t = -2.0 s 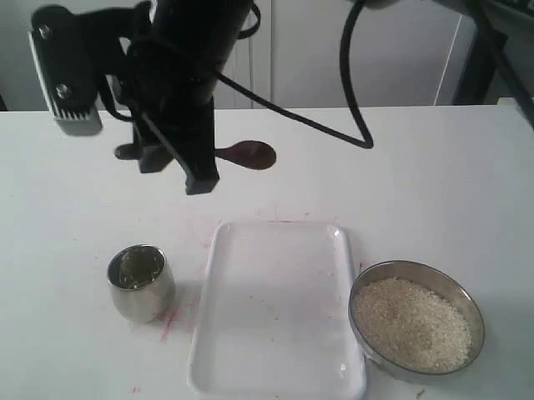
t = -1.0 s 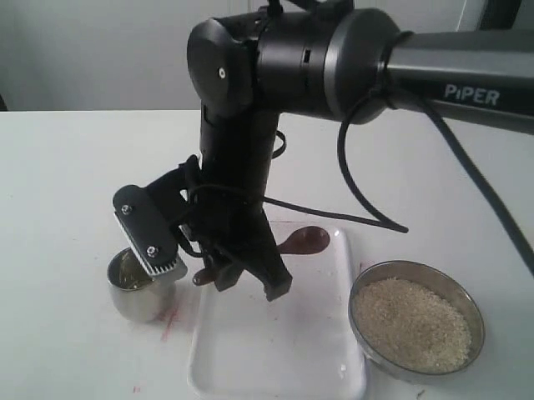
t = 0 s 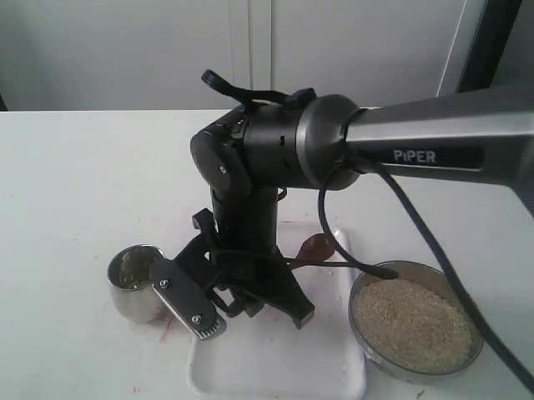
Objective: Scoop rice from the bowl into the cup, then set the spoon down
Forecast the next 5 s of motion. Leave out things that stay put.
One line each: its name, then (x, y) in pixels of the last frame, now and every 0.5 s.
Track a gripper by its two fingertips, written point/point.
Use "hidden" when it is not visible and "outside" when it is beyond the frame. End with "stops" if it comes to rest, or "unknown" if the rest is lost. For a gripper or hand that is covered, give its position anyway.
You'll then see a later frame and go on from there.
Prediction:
dark brown wooden spoon: (275, 276) (276, 283) (277, 291) (279, 294) stops
robot's right gripper: (253, 306)/(242, 295) (250, 313)/(239, 301) (253, 320)/(242, 309) (251, 323)/(242, 310) (248, 330)/(236, 312) (244, 179)/(245, 178) outside outside outside outside outside

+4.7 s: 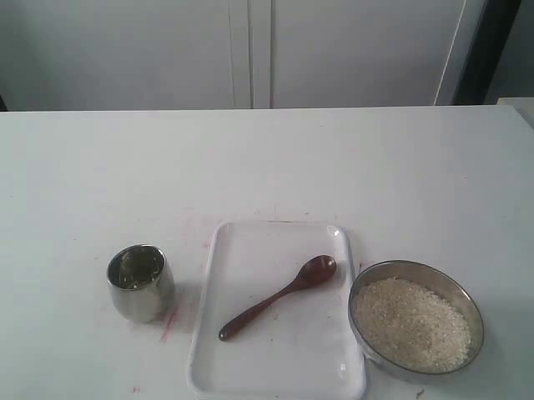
robot's right gripper: outside (529, 282)/(529, 282) (506, 299)/(507, 299) (504, 302)/(505, 302) (504, 302)/(505, 302) outside outside outside stops

